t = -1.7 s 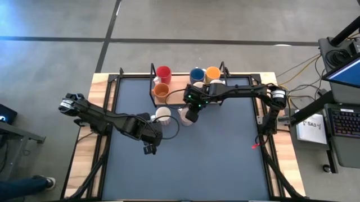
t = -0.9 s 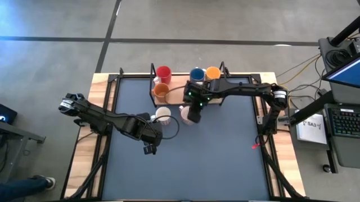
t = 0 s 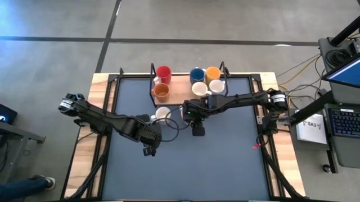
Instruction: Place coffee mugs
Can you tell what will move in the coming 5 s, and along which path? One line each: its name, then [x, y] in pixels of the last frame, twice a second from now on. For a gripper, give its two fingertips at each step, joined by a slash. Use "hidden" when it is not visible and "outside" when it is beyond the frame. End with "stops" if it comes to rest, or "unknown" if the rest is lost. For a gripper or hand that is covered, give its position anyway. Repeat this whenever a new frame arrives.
white patterned mug: [188, 115] [188, 115] [188, 115] [183, 104] [183, 93] [184, 88] [183, 89] [181, 90] [179, 91] [179, 89] [181, 85]
robot's right gripper: [190, 125]/[189, 120] [189, 123]/[189, 120] [188, 122]/[188, 122] [182, 112]/[182, 112] [182, 99]/[182, 99] [182, 94]/[182, 94] [181, 95]/[181, 95] [179, 95]/[179, 94] [178, 95]/[179, 92] [178, 93]/[178, 91] [179, 87]/[179, 86]

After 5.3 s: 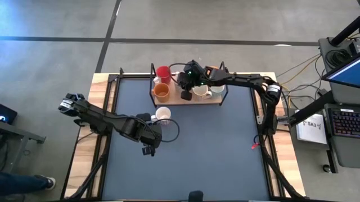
robot's left gripper: [153, 132]/[154, 137] [154, 131]/[155, 136] [154, 131]/[155, 136] [154, 131]/[155, 136] [154, 130]/[155, 135] [156, 128]/[157, 133] [162, 123]/[164, 128] [160, 119]/[161, 124] [162, 118]/[163, 123] [164, 120]/[164, 122] [170, 121]/[170, 121]
robot's right gripper: [178, 84]/[178, 82] [180, 83]/[180, 82] [183, 88]/[183, 87] [180, 86]/[180, 85] [181, 82]/[182, 81] [183, 84]/[183, 83] [199, 98]/[199, 97] [211, 109]/[211, 108] [220, 114]/[220, 113] [225, 120]/[225, 119] [228, 122]/[229, 121]

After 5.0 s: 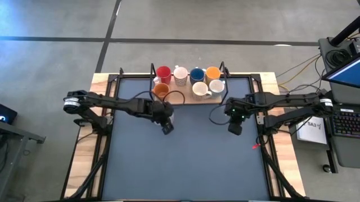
white mug with purple pattern: [166, 116] [175, 117] [177, 118] [177, 118] [178, 119] [178, 119] [180, 115] [181, 105] [182, 96] [182, 93] [182, 93]
robot's left gripper: [170, 121]/[170, 121] [178, 117]/[178, 117] [182, 119]/[183, 120] [180, 123]/[182, 127] [175, 120]/[175, 124] [176, 123]/[176, 126] [182, 114]/[183, 115] [186, 106]/[186, 106] [182, 97]/[182, 97] [183, 97]/[183, 98] [184, 94]/[185, 96]

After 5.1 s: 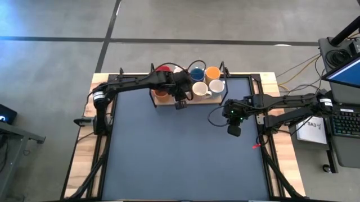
robot's left gripper: [184, 93]/[185, 96] [172, 97]/[173, 99] [154, 108]/[154, 110] [149, 112]/[149, 114] [148, 115]/[149, 117] [149, 116]/[149, 118] [149, 117]/[149, 119] [149, 117]/[149, 119] [144, 113]/[144, 115] [140, 109]/[140, 111] [137, 100]/[138, 102]
robot's right gripper: [226, 124]/[226, 122] [223, 122]/[223, 121] [217, 120]/[217, 118] [215, 120]/[215, 119] [217, 122]/[217, 121] [217, 116]/[217, 115] [217, 116]/[217, 115] [218, 114]/[218, 113] [224, 109]/[224, 108] [230, 102]/[230, 101] [237, 93]/[237, 92]

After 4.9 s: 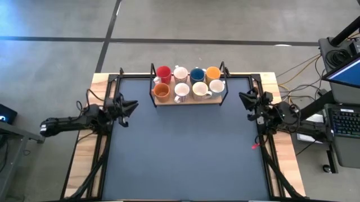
robot's right gripper: [235, 95]/[235, 94] [245, 88]/[245, 87] stops

